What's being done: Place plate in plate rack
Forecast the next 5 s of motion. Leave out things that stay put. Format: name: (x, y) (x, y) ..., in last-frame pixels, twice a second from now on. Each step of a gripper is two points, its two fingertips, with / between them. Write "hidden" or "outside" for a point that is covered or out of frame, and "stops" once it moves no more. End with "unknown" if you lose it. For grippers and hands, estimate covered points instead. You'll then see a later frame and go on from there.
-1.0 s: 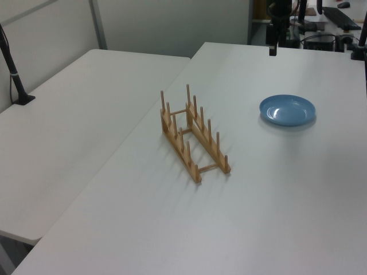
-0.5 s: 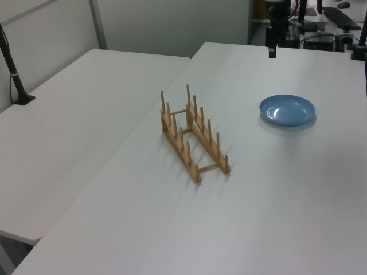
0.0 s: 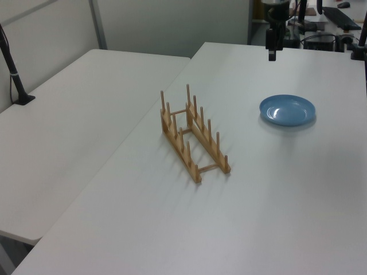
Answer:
blue plate: (287, 110) (287, 110) (287, 110) (282, 111) (276, 106) (251, 74) (212, 41) (183, 51) (176, 66) (176, 80) (177, 91)
gripper: (279, 51)/(272, 61) (280, 73)/(279, 81) (275, 91)/(274, 98) (278, 98)/(278, 103) (276, 97)/(277, 99) (258, 59)/(258, 59) (221, 18)/(221, 19) (195, 22)/(195, 23) (187, 43)/(186, 44) (186, 54)/(185, 56) (191, 56)/(186, 72)

